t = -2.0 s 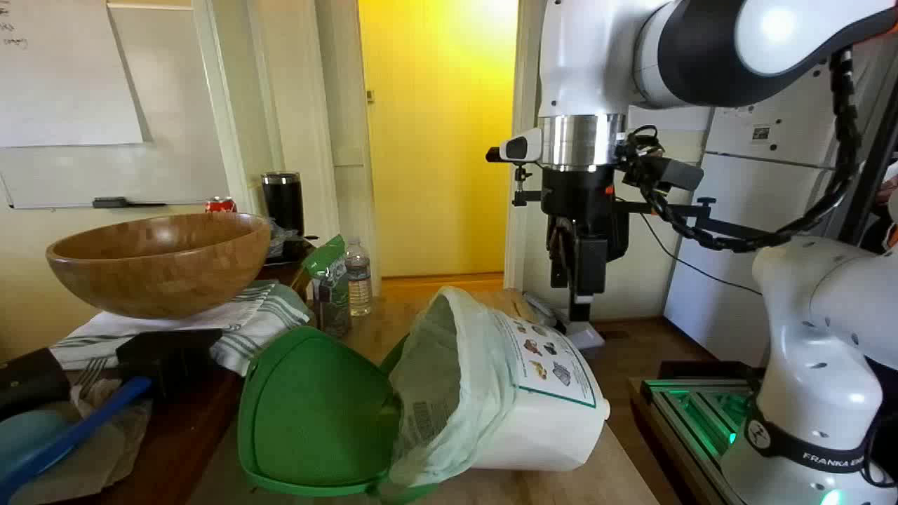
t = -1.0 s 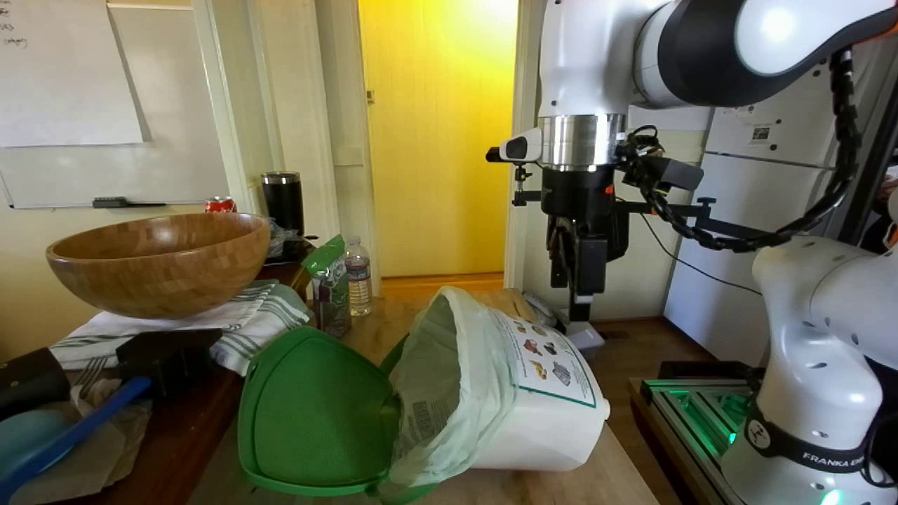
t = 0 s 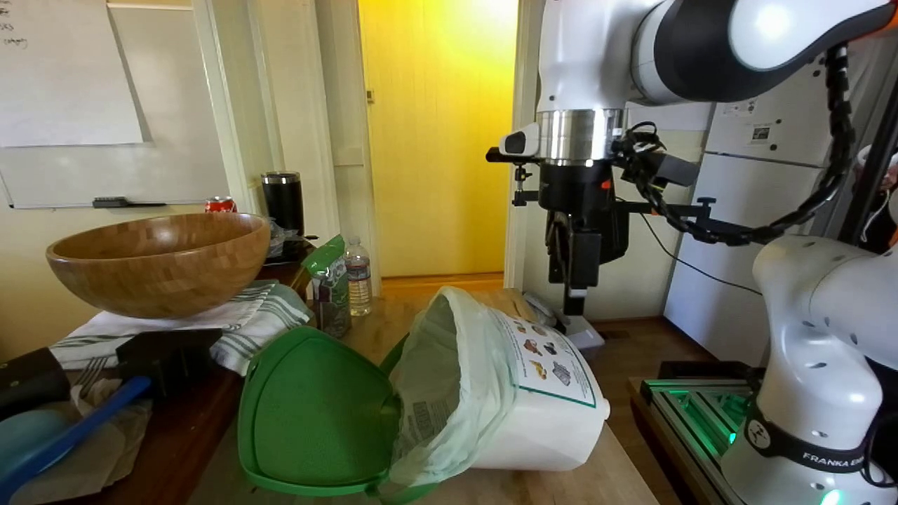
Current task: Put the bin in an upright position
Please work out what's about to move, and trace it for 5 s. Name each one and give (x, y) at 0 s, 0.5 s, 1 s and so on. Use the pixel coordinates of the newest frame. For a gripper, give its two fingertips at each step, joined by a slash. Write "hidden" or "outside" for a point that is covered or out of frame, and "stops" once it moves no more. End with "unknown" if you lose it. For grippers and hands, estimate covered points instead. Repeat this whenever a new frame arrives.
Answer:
white bin with green lid: (432, 400) (432, 400) (432, 400) (432, 400) (432, 400) (432, 400) (434, 402) (439, 407) (445, 413) (441, 415) (440, 418)
gripper: (556, 283)/(572, 313) (527, 246)/(525, 268) (511, 248)/(496, 270) (509, 250)/(487, 270) (501, 267)/(461, 282) (487, 281)/(442, 297) (478, 297)/(432, 316) (479, 308)/(452, 321) (475, 308)/(457, 317) (470, 307)/(452, 317) (465, 312)/(448, 319)

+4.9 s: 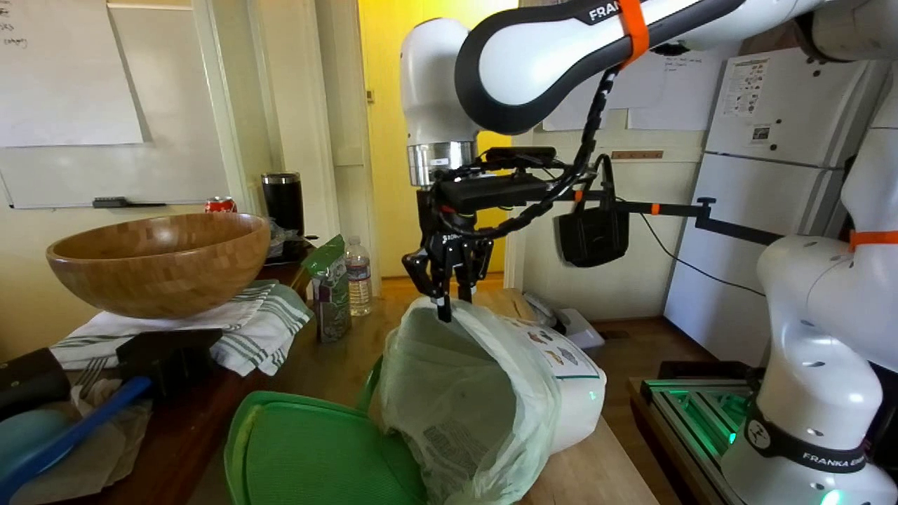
white bin with green lid: (436, 418) (451, 419) (453, 419) stops
gripper: (465, 312)/(447, 319) (474, 311)/(459, 315) (488, 299)/(474, 300) (492, 283)/(462, 284) (508, 260)/(469, 278) (512, 263)/(477, 298) (492, 270)/(458, 310) (485, 286)/(456, 331) (486, 298)/(462, 349) (502, 291)/(487, 337) (497, 306)/(492, 320)

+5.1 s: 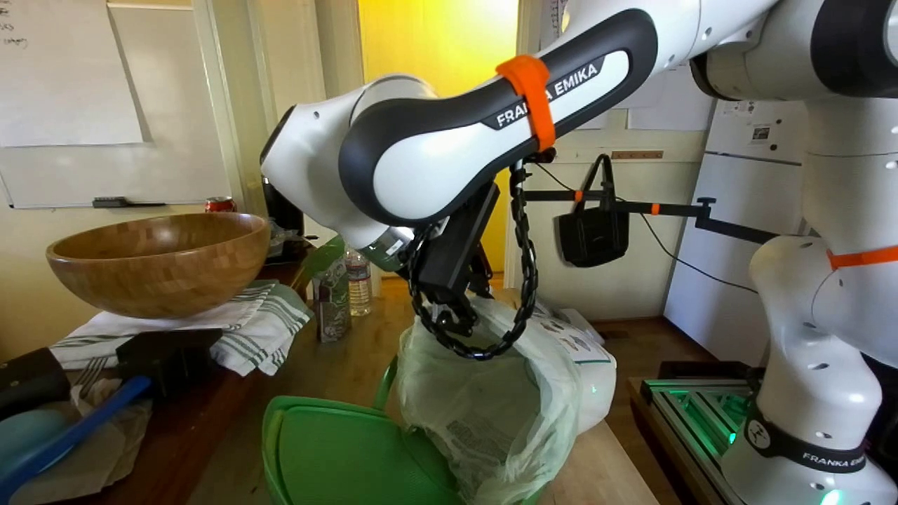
white bin with green lid: (457, 415) (424, 409) (402, 397) (396, 379) (409, 370) (428, 368) (438, 368) stops
gripper: (495, 307)/(491, 318) (471, 301)/(467, 308) (466, 301)/(461, 307) (469, 306)/(462, 309) (475, 313)/(468, 315) (488, 336)/(481, 338) (490, 347)/(462, 350) (493, 335)/(447, 332) (498, 324)/(453, 317) (519, 322)/(474, 320) (542, 307)/(516, 318)

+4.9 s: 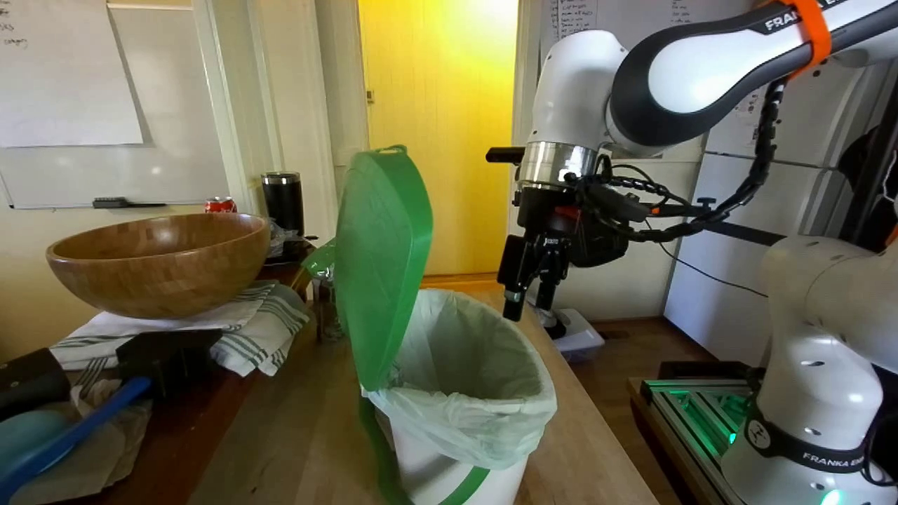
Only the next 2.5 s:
gripper: (541, 310)/(512, 320) (551, 294)/(551, 312) (545, 266)/(566, 290) (540, 239)/(564, 260) (530, 226)/(551, 244) (530, 226)/(551, 244)

